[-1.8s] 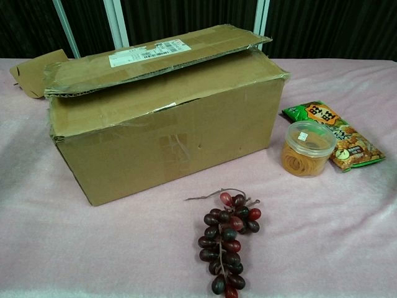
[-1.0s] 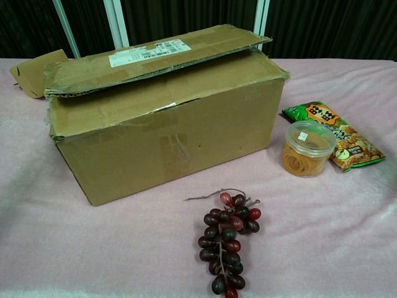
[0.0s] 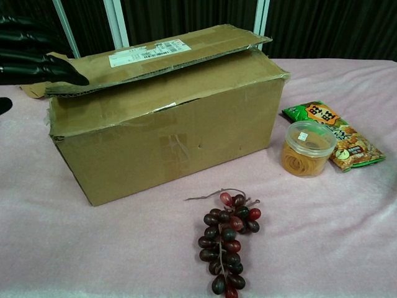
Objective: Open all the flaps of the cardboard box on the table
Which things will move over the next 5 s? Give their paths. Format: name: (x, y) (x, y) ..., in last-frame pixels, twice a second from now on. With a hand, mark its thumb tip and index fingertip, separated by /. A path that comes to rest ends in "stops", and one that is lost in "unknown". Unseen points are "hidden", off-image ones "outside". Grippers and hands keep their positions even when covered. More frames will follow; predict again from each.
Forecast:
large brown cardboard box: (166, 113) (166, 113) (166, 111) (163, 103) (163, 104) (165, 110) stops
left robot hand: (10, 103)/(87, 82) (19, 110)/(94, 91) (22, 100)/(94, 83) (1, 19)/(69, 5) outside outside outside outside outside outside outside

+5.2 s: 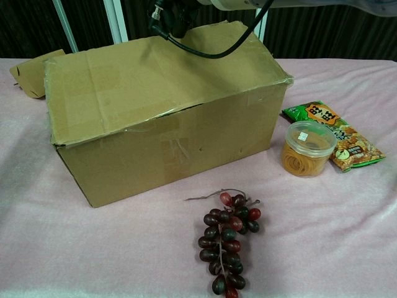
large brown cardboard box: (167, 112) (166, 107) (163, 101) (161, 98) (161, 97) (161, 97) (161, 97) (163, 102) (168, 113) (175, 135) (175, 135)
right robot hand: (178, 35)/(165, 37) (184, 14)/(169, 19) outside outside outside outside outside outside outside outside outside

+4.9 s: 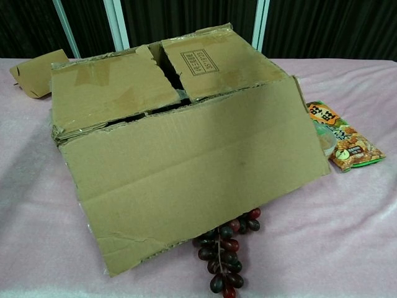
left robot hand: outside outside (48, 22)/(78, 0) (145, 12)/(182, 17) (173, 53)/(201, 70) (171, 48)/(182, 78) (155, 3)/(169, 41) outside outside outside outside

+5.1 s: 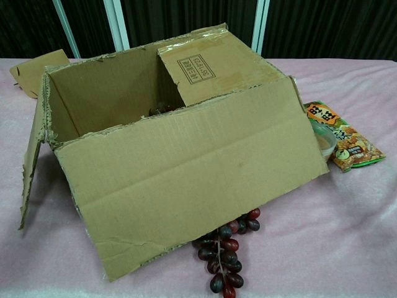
large brown cardboard box: (169, 138) (169, 138) (169, 138) (169, 138) (171, 140) (176, 134) (187, 130) (192, 129) stops
right robot hand: outside (307, 50)/(279, 0) (200, 76)/(130, 36) (178, 106)/(127, 97) (174, 114)/(143, 119) (192, 106)/(165, 111) (213, 94)/(189, 98) (230, 78)/(209, 74) (236, 54)/(216, 52) (270, 7)/(249, 2) (316, 17)/(293, 22)

